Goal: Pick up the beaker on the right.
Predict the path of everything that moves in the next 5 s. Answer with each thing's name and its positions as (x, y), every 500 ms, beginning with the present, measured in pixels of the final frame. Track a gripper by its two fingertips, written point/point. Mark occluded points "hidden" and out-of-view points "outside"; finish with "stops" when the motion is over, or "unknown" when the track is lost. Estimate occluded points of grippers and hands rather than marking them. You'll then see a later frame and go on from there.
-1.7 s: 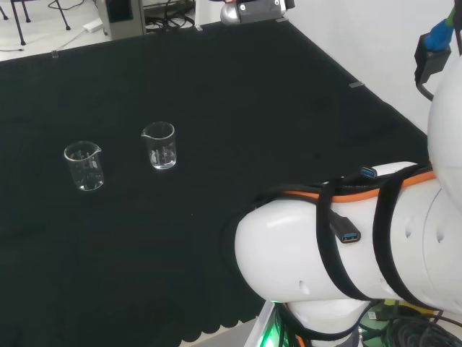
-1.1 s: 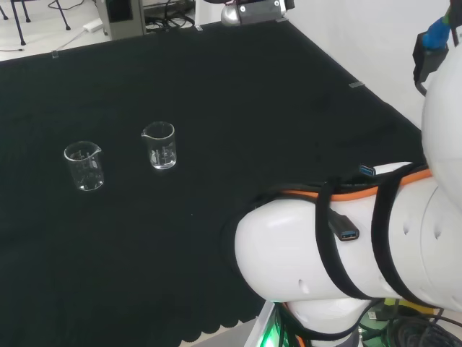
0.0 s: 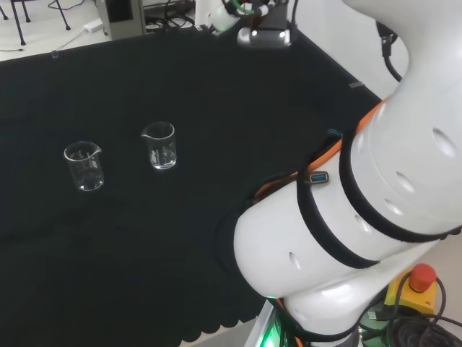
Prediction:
robot gripper: (207, 30)/(211, 0) (195, 62)/(203, 25) (185, 84)/(196, 43) (186, 75)/(192, 31) (182, 80)/(186, 35) (178, 101)/(179, 59) (174, 123)/(171, 84) (171, 137)/(166, 100) (171, 139)/(165, 103) (170, 141)/(164, 106) (169, 144)/(164, 109)

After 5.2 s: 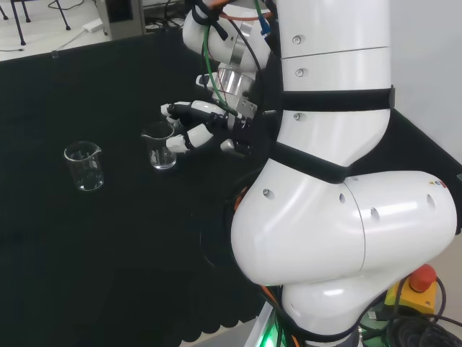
robot gripper: (169, 145)/(164, 111) (166, 145)/(161, 112) (167, 143)/(163, 111) (167, 144)/(163, 111) (165, 147)/(161, 114) (161, 153)/(156, 119) (157, 155)/(153, 122) (154, 155)/(151, 123) (152, 153)/(149, 125) (148, 153)/(147, 127) (147, 153)/(149, 132)

